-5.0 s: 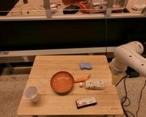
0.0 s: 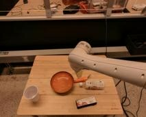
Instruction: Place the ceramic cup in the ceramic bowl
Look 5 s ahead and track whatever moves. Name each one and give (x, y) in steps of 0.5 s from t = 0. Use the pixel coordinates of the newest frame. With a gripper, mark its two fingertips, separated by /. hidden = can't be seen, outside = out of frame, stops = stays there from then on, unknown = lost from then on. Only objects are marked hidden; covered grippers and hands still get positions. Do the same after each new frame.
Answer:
robot's right gripper: (78, 78)/(69, 64) (75, 79)/(65, 65) (70, 81)/(61, 67) (65, 83)/(54, 70) (61, 84)/(50, 71) (59, 85)/(48, 72) (57, 86)/(46, 73) (56, 87)/(44, 74) (54, 88)/(42, 75) (53, 90)/(41, 77) (51, 91)/(39, 80)

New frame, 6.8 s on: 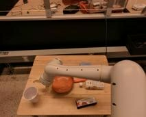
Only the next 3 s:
robot's right gripper: (47, 94)/(34, 84) (47, 92)/(32, 84) (47, 92)/(31, 87) (47, 92)/(30, 91) (46, 94)/(29, 94) stops

